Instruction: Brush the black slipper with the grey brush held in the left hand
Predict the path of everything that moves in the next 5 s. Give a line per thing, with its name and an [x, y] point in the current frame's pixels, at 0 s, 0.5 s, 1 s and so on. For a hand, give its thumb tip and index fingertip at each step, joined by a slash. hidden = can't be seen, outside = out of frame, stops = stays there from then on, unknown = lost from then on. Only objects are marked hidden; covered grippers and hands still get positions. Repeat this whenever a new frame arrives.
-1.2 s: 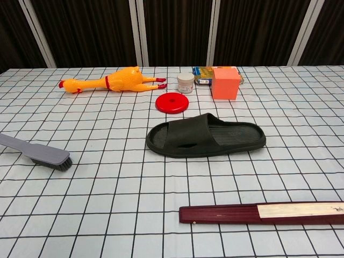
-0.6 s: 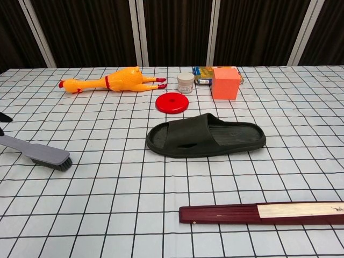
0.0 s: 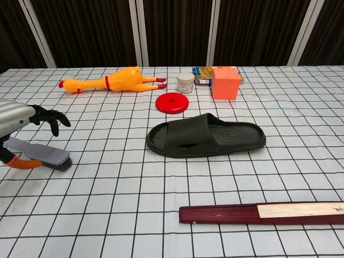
grey brush: [33, 152] [33, 152] [34, 152] [35, 156] [34, 155] [43, 134] [82, 102] [113, 99] [134, 106] [155, 110] [170, 110]
left robot hand: [42, 163]/[70, 126] [48, 165]/[73, 134] [50, 164]/[71, 141] [53, 165]/[68, 146] [53, 163]/[64, 145] [63, 140]/[72, 121] [99, 108]/[107, 90] [131, 103]/[139, 87] [153, 109]/[160, 94] [175, 114]/[182, 98] [192, 113]/[197, 97]
right robot hand: outside outside outside outside outside outside [326, 142]/[304, 109] [243, 162]/[205, 134] [209, 161]/[175, 136] [214, 165]/[181, 142] [215, 179]/[182, 154]

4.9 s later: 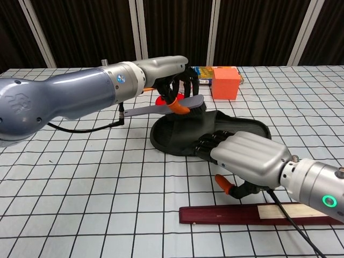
grey brush: [169, 109] [176, 114] [183, 118] [189, 121] [165, 122] [167, 123] [190, 125] [167, 121] [140, 109] [87, 124] [45, 149]
black slipper: [210, 134] [216, 151] [215, 151] [215, 152] [216, 153] [216, 153] [216, 153] [217, 152] stops
left robot hand: [189, 111]/[196, 95] [201, 119]/[205, 104] [208, 124]/[214, 109] [215, 128]/[222, 113] [190, 129]/[196, 114] [193, 131]/[200, 117] [216, 135]/[223, 120] [192, 130]/[200, 115] [164, 118]/[174, 103] [110, 136]/[123, 119] [65, 163]/[80, 145]
right robot hand: [216, 176]/[184, 151] [212, 191]/[175, 166] [211, 187]/[175, 163] [210, 187]/[174, 162] [212, 186]/[175, 161] [210, 188]/[174, 164] [210, 184]/[174, 160] [214, 177]/[178, 150] [226, 157]/[190, 124] [278, 103]/[243, 66] outside

